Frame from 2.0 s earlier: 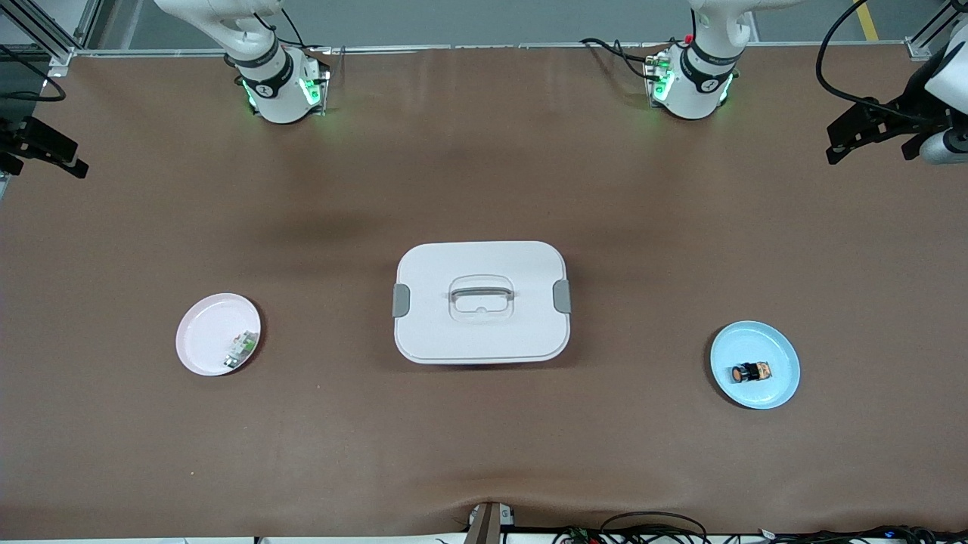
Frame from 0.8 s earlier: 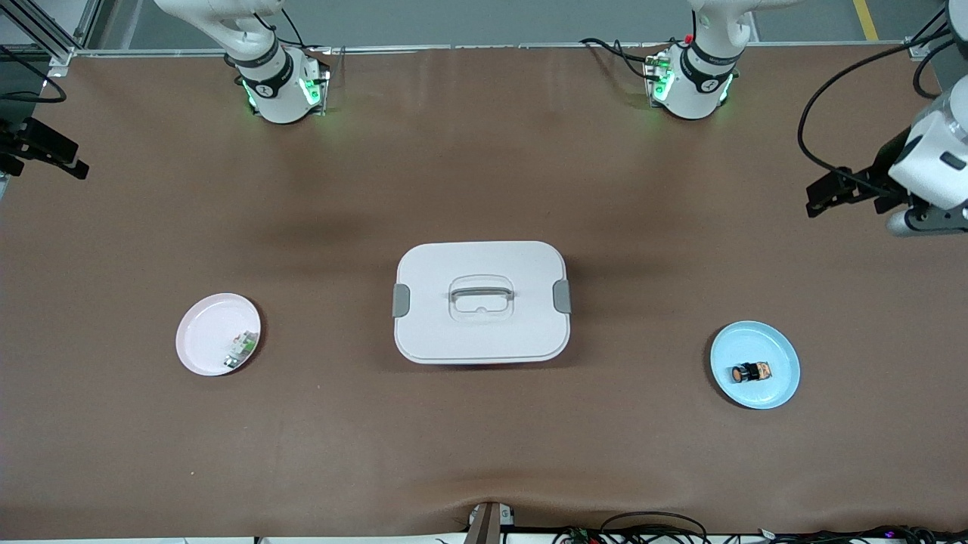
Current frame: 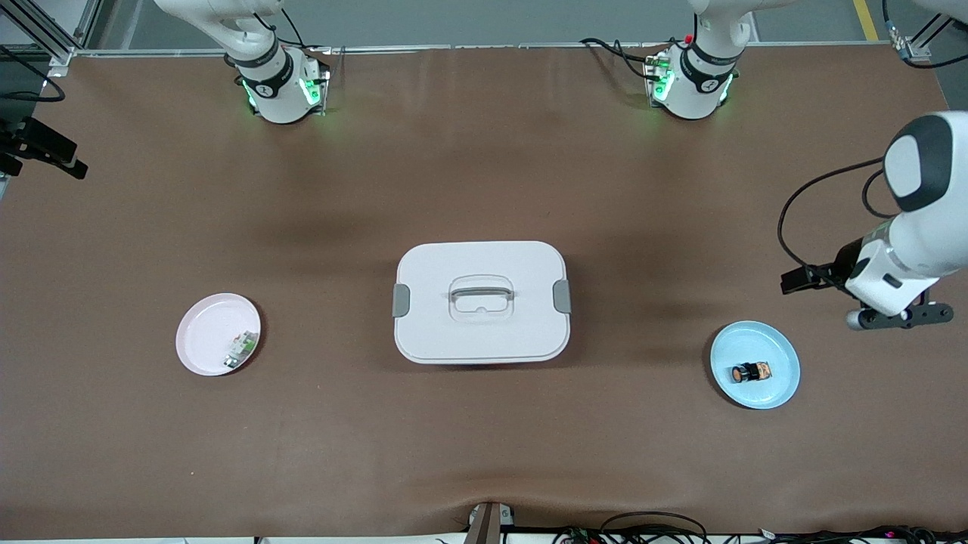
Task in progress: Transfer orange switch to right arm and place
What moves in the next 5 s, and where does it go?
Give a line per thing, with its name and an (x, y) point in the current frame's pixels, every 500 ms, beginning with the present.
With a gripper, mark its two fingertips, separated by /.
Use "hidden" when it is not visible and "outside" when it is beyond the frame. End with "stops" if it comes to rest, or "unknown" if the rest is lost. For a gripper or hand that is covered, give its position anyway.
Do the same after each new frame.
orange and black switch: (752, 372) (752, 372) (752, 372) (752, 372) (752, 372) (752, 372) (752, 372) (753, 372) (757, 363) (750, 349) (715, 333)
robot's left gripper: (786, 290)/(835, 285) (767, 332)/(813, 329) (755, 352)/(798, 347) (747, 364)/(787, 359) (739, 373)/(777, 367) (733, 375)/(771, 369) (737, 376)/(766, 371) (739, 378)/(768, 373) (747, 367)/(777, 363) (741, 350)/(773, 347) (704, 335)/(736, 327)
robot's right gripper: (21, 170)/(82, 173) (17, 170)/(79, 173) (16, 170)/(78, 173) (16, 169)/(78, 173) (15, 169)/(77, 173) (15, 170)/(77, 173) (15, 170)/(76, 173) (18, 173)/(80, 176) (17, 173)/(79, 176) (50, 183)/(112, 183) (136, 203)/(188, 195)

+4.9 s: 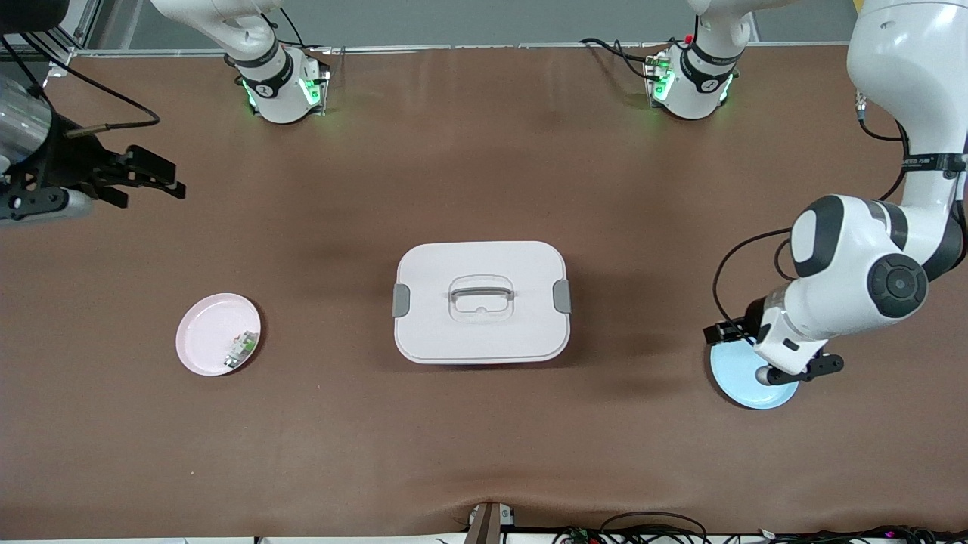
orange and black switch: (721, 335) (666, 316) (601, 285) (546, 247) (525, 235) (507, 226) (493, 218) (488, 215) (484, 211) stops
robot's left gripper: (710, 337)/(741, 330) (655, 319)/(683, 305) (588, 293)/(612, 271) (536, 264)/(553, 232) (511, 258)/(521, 222) (496, 249)/(504, 211) (484, 239)/(493, 201) (478, 235)/(487, 196) stops
robot's right gripper: (128, 201)/(181, 193) (195, 207)/(242, 204) (271, 206)/(309, 206) (348, 217)/(380, 218) (404, 211)/(435, 207) (421, 220)/(452, 223) (447, 217)/(478, 222) (461, 219)/(492, 225) (474, 215)/(504, 220) (483, 216)/(499, 219) (484, 216)/(497, 218)

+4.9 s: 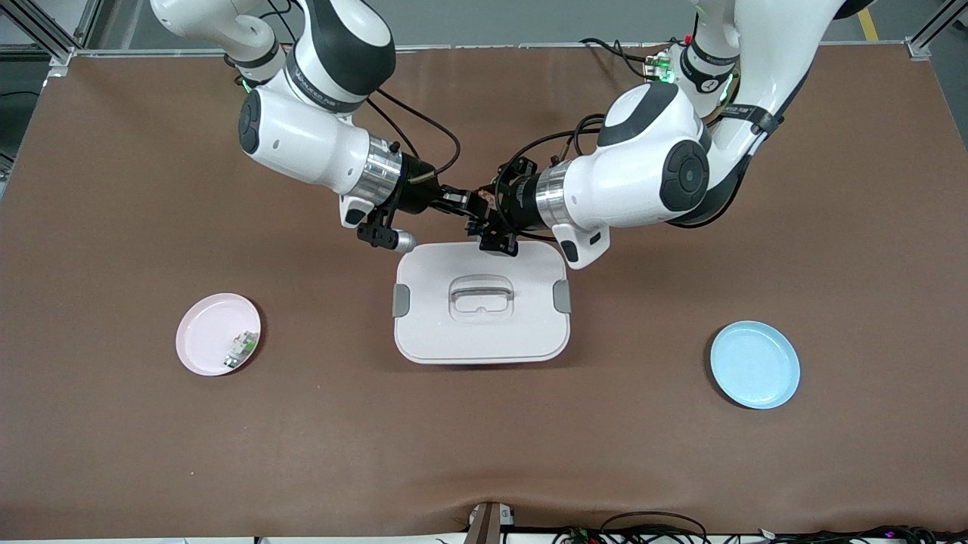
orange and black switch: (481, 210) (478, 212) (448, 213) (371, 221) (285, 244) (208, 269) (176, 290) (178, 308) (182, 324) (195, 327) (208, 330)
robot's left gripper: (473, 233)/(483, 193) (474, 239)/(486, 187) (479, 245)/(493, 193) (520, 278)/(536, 230) (576, 282)/(607, 243) (673, 296)/(715, 266) (747, 281)/(800, 261) (804, 248)/(869, 236) (819, 204)/(888, 196) (820, 187)/(889, 179) (822, 181)/(890, 173)
robot's right gripper: (484, 216)/(497, 218) (482, 218)/(495, 220) (465, 217)/(477, 219) (363, 224)/(378, 219) (275, 248)/(293, 239) (199, 275)/(215, 262) (159, 299)/(173, 284) (156, 325)/(167, 310) (174, 334)/(184, 320) (189, 342)/(198, 328) (202, 341)/(209, 327)

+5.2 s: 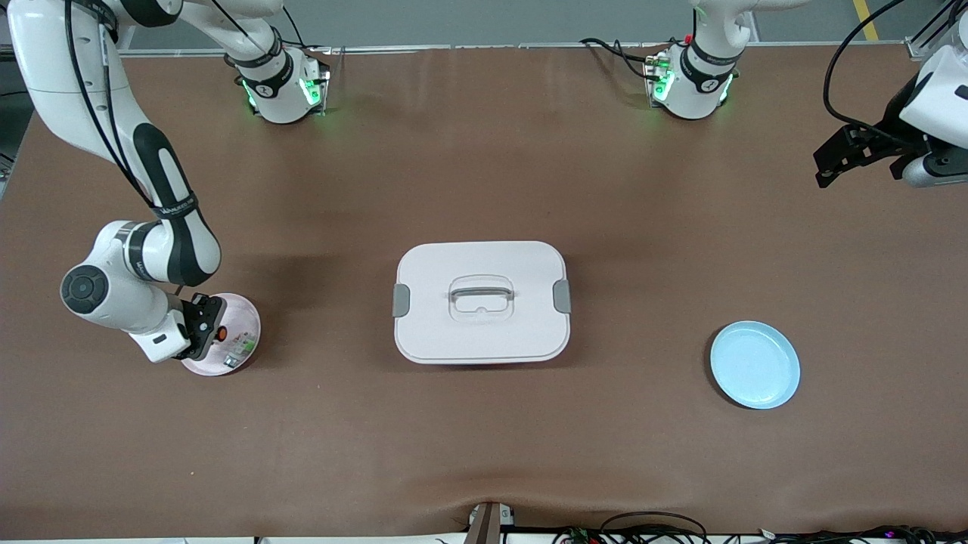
robot's left gripper: (822, 182)/(890, 174) (832, 186)/(898, 177) (831, 188)/(897, 179) (831, 188)/(897, 179) (836, 188)/(902, 178) (850, 184)/(916, 173) (849, 180)/(915, 169) (852, 174)/(919, 163) (847, 175)/(914, 164) (833, 179)/(899, 170) (828, 176)/(895, 168)
robot's right gripper: (206, 341)/(212, 327) (209, 339)/(214, 325) (208, 339)/(213, 324) (210, 339)/(216, 323) (202, 351)/(216, 314) (196, 348)/(212, 309) (197, 328)/(221, 295) (188, 310)/(225, 295) (173, 305)/(213, 300) (132, 303)/(177, 298) (93, 281)/(145, 275)

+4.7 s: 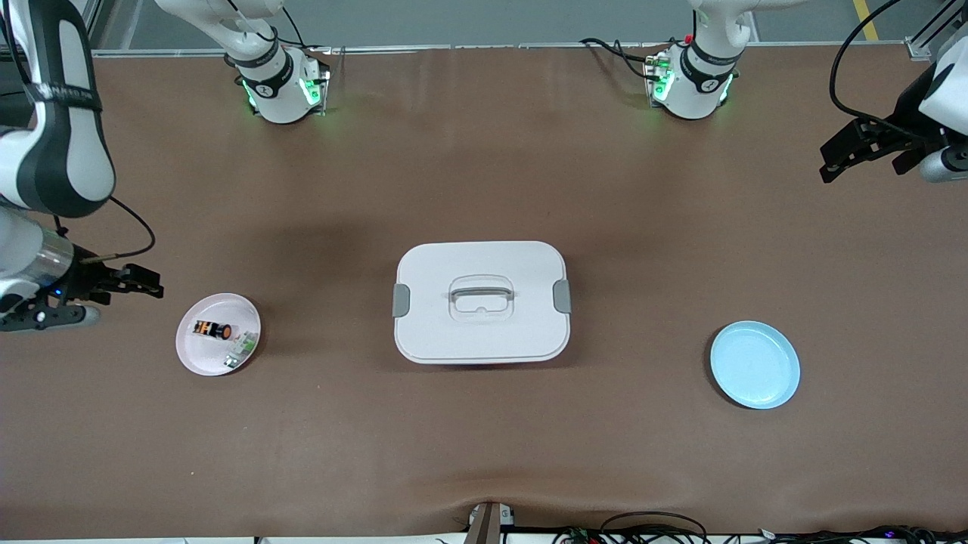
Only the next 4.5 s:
robot's right gripper: (108, 299)/(157, 293) (83, 259)/(135, 259) (61, 227)/(115, 230) (49, 200)/(103, 207) (32, 160)/(89, 166) (37, 157)/(93, 163) (36, 157)/(92, 164) (36, 157)/(92, 164) (39, 161)/(95, 167) (28, 166)/(87, 171)

